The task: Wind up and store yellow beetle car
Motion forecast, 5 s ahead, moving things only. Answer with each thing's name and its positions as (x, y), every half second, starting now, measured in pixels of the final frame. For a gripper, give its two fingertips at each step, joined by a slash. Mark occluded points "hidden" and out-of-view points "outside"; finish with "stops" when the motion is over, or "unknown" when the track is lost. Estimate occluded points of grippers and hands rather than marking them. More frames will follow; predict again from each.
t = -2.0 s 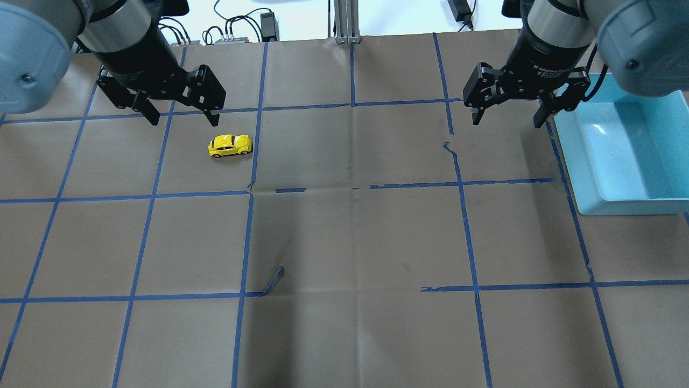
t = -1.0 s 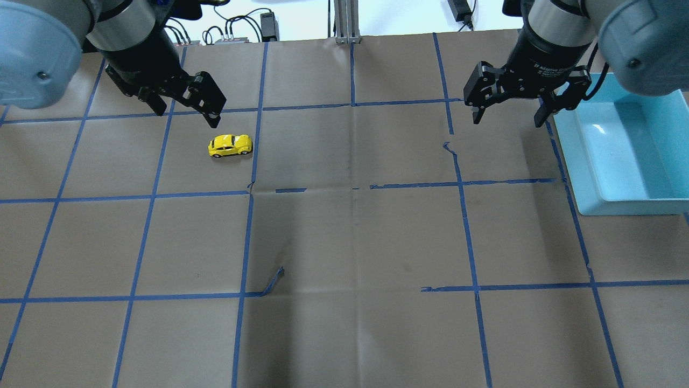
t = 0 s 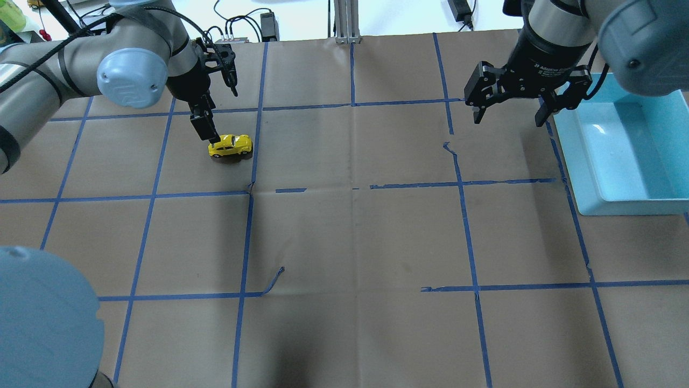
robot's left gripper: (210, 109)/(216, 140) (216, 118)/(213, 146) (225, 127)/(222, 152) (226, 134)/(225, 147) (231, 128)/(229, 141) (239, 127)/(235, 140) (238, 128)/(235, 140) (233, 130)/(230, 143) (230, 131)/(227, 143) (221, 128)/(219, 140) (217, 127)/(214, 140)

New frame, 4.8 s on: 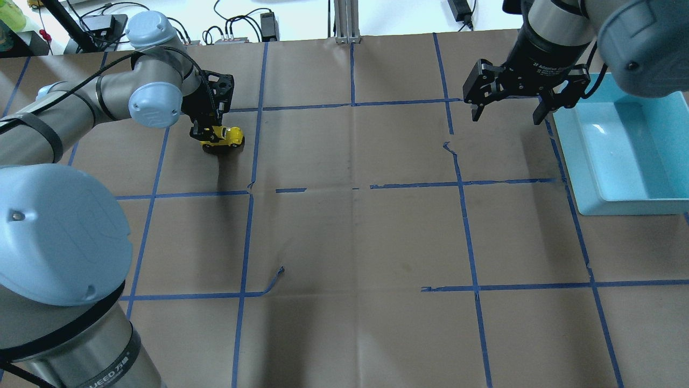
yellow beetle toy car: (222, 138) (220, 138) (215, 138) (212, 139) (207, 140) (201, 140) (195, 140) (187, 141) (185, 141) (207, 140) (262, 137)
robot's left gripper: (217, 127)/(214, 140) (215, 127)/(213, 140) (209, 127)/(207, 140) (208, 129)/(206, 142) (203, 130)/(200, 142) (196, 130)/(193, 143) (191, 130)/(189, 143) (182, 132)/(179, 144) (178, 132)/(175, 144) (178, 119)/(174, 143) (190, 94)/(207, 122)

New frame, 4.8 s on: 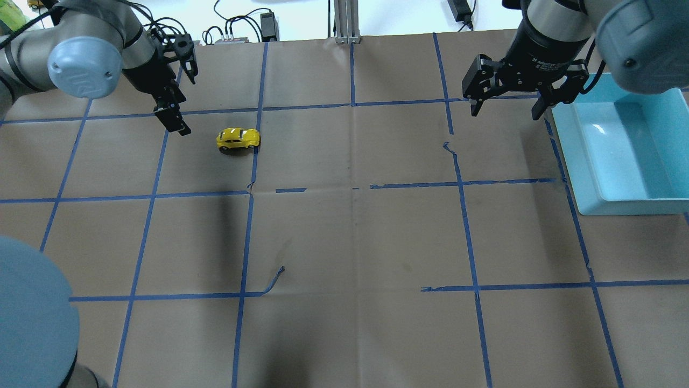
yellow beetle toy car: (238, 139) (308, 134) (378, 129) (418, 126) stops
robot's left gripper: (182, 101)/(188, 130) (202, 94)/(241, 114) (177, 106)/(228, 114) (167, 104)/(221, 108) (169, 102)/(223, 104) (168, 103)/(223, 106) (167, 104)/(221, 106) (169, 104)/(223, 106) stops
robot's right gripper: (476, 112)/(531, 116) (475, 113)/(531, 117) (475, 116)/(530, 120) (473, 118)/(528, 118) (473, 136)/(510, 111) (479, 142)/(495, 107) (467, 127)/(475, 95) (445, 126)/(446, 94) (434, 130)/(428, 100) (430, 135)/(424, 105) (425, 133)/(420, 104)

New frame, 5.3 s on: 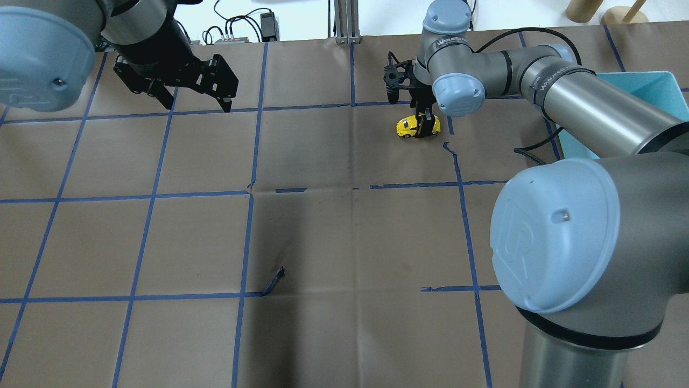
yellow beetle toy car: (419, 126) (419, 123) (451, 106) (511, 104) (578, 110) (627, 129) (638, 150) (635, 155) (628, 158) (620, 160) (613, 163)
robot's right gripper: (420, 135)/(416, 107) (417, 132)/(416, 117) (441, 112)/(441, 97) (504, 109)/(505, 94) (577, 119)/(574, 103) (632, 141)/(626, 123) (635, 158)/(636, 142) (626, 155)/(641, 147) (617, 157)/(636, 156) (615, 152)/(640, 153) (621, 134)/(664, 137)

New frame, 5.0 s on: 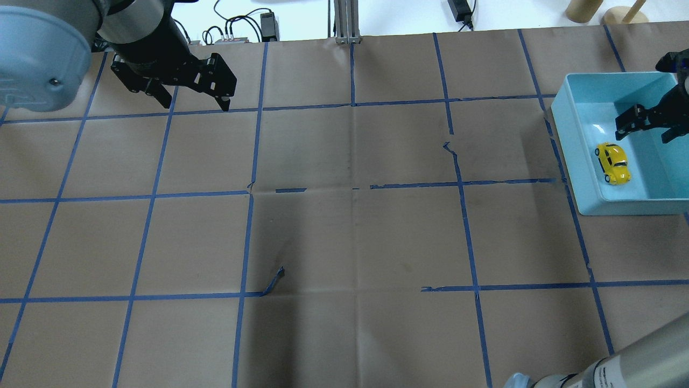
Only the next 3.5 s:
robot's right gripper: (620, 135)/(663, 138) (595, 101)/(644, 106) (551, 73)/(607, 76) (519, 82)/(580, 82) (494, 112)/(554, 110) (493, 122)/(552, 119) stops

